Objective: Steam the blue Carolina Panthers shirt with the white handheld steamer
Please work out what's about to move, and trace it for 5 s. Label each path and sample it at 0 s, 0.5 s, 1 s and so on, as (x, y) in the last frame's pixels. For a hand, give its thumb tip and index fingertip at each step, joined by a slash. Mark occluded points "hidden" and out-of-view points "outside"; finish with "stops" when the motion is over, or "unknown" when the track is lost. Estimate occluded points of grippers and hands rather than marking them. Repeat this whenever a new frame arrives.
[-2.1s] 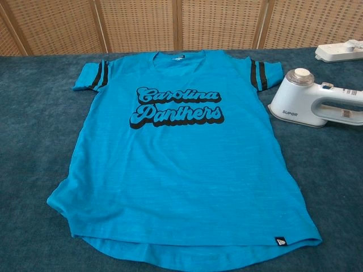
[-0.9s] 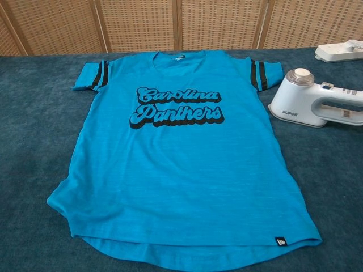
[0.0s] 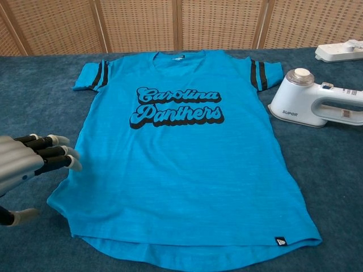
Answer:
white handheld steamer: (318, 103) (318, 103) (318, 103) (318, 103) (318, 103) (318, 103) (318, 103) (318, 103) (318, 102) (321, 99) (323, 98)
left robot hand: (38, 212)/(81, 169) (64, 212)/(82, 195) (66, 201)/(77, 189) (71, 194)/(81, 181) (80, 191)/(90, 178) (84, 191)/(94, 179) (84, 190)/(93, 178) (83, 189)/(93, 176) (84, 187)/(94, 174) (83, 187)/(94, 174) (81, 187)/(91, 174)
right robot hand: outside outside outside outside outside (350, 99)/(350, 34) (336, 106)/(335, 46) (334, 107)/(333, 51) (340, 106)/(338, 54) (345, 104)/(341, 56) (342, 102)/(335, 68)

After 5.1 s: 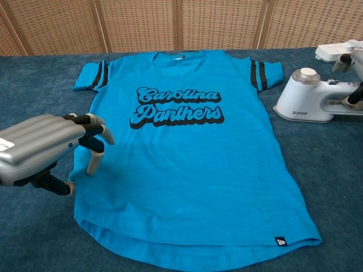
white handheld steamer: (324, 97) (324, 97) (323, 98) (320, 98) (318, 91) (315, 81) (283, 88) (247, 106) (220, 118) (218, 121) (231, 119)
left robot hand: (80, 188)/(90, 175) (80, 188)/(90, 175) (79, 188)/(89, 175) (79, 189)/(90, 175) (79, 189)/(89, 176) (79, 189)/(89, 176) (78, 189)/(88, 176) (77, 191)/(87, 178) (77, 192)/(87, 179) stops
right robot hand: (341, 101)/(333, 70) (339, 100)/(337, 81) (336, 101)/(336, 83) (333, 102)/(335, 84) (329, 95)/(336, 77) (322, 86)/(335, 67) (292, 94)/(302, 73) (257, 110)/(263, 89) (230, 121)/(234, 99) (229, 122)/(232, 101) (242, 121)/(246, 100)

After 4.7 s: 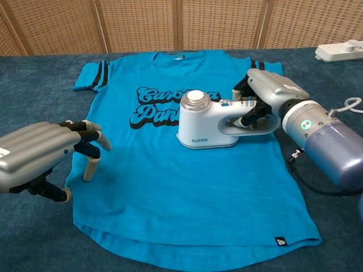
white handheld steamer: (222, 121) (238, 118) (214, 124) (211, 126) (241, 119) (237, 121) (210, 140) (212, 137) (219, 118) (228, 101) (227, 101)
right robot hand: (233, 122)/(237, 101) (248, 121)/(252, 100) (226, 127)/(228, 108) (224, 128)/(226, 107) (253, 122)/(256, 101) (249, 124)/(252, 104) (223, 140)/(223, 118) (227, 134)/(226, 113) (233, 115)/(234, 95) (241, 98)/(244, 79) (238, 103)/(241, 87)

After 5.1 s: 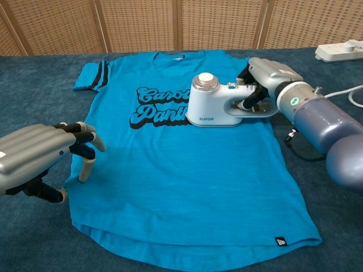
white handheld steamer: (227, 101) (228, 113) (232, 132) (241, 142) (264, 115) (301, 89) (331, 97) (334, 108) stops
left robot hand: (73, 195)/(82, 181) (73, 195)/(83, 181) (74, 195)/(83, 182) (73, 195)/(83, 181) (73, 194)/(82, 181) (73, 195)/(83, 181) (71, 194)/(82, 181) (70, 193)/(80, 179) (72, 194)/(82, 180) (71, 195)/(81, 181) (65, 196)/(77, 179)
right robot hand: (237, 105)/(240, 88) (237, 118)/(239, 100) (243, 138)/(242, 118) (254, 142)/(253, 119) (277, 113)/(278, 88) (312, 90)/(318, 66) (342, 98)/(350, 77) (346, 111)/(350, 91) (349, 114)/(345, 87) (355, 115)/(347, 78) (362, 112)/(355, 64)

